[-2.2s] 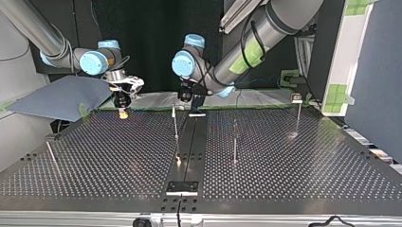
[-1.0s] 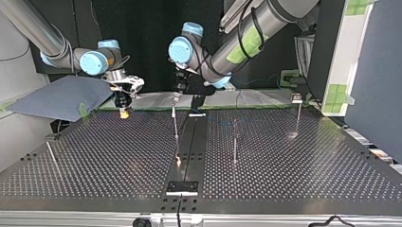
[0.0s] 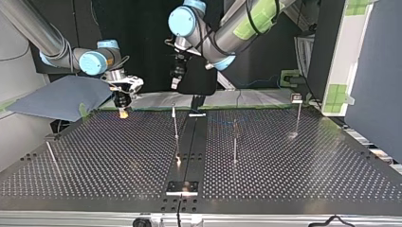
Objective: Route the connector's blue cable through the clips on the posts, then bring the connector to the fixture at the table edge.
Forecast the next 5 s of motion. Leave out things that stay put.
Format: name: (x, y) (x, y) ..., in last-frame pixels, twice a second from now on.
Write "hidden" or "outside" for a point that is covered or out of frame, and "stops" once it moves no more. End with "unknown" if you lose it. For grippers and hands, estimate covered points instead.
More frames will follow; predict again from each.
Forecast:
small dark connector: (129, 112) (128, 111) (128, 111) (129, 111) (129, 111) (120, 114) (100, 121) (81, 127) (66, 126) (55, 124) (58, 125)
thin blue cable: (217, 120) (217, 120) (217, 120) (217, 120) (216, 120) (212, 118) (205, 115) (197, 112) (189, 111) (183, 110) (185, 110)
robot's left gripper: (175, 85) (179, 79) (185, 73) (194, 63) (202, 56) (212, 48) (221, 38) stops
robot's right gripper: (126, 113) (126, 112) (126, 112) (127, 112) (127, 112) (122, 115) (109, 122) (77, 129) (43, 129) (51, 126) (54, 127)

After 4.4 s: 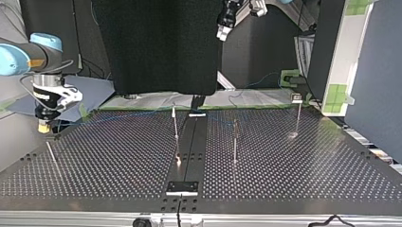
small dark connector: (54, 124) (58, 125) (59, 125) (58, 128) (57, 128) (55, 129) (55, 130) (56, 131) (57, 132) stops
robot's right gripper: (49, 126) (53, 127) (54, 128) (53, 130) (52, 131) (49, 132) (52, 133) (53, 134) stops

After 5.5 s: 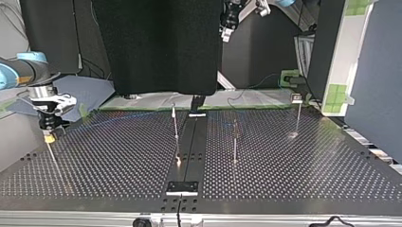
robot's left gripper: (225, 38) (225, 38) (225, 38) (225, 38) (225, 38) (225, 38) (225, 39) (225, 38) (228, 39) (232, 45) (235, 46)
robot's right gripper: (54, 136) (53, 136) (51, 136) (45, 134) (37, 132) (35, 124) (33, 118) (51, 113) (70, 109) (89, 99) (104, 93)

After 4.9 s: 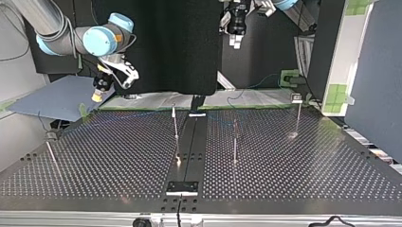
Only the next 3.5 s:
robot's right gripper: (101, 95) (116, 81) (140, 71) (159, 64) (166, 60) stops

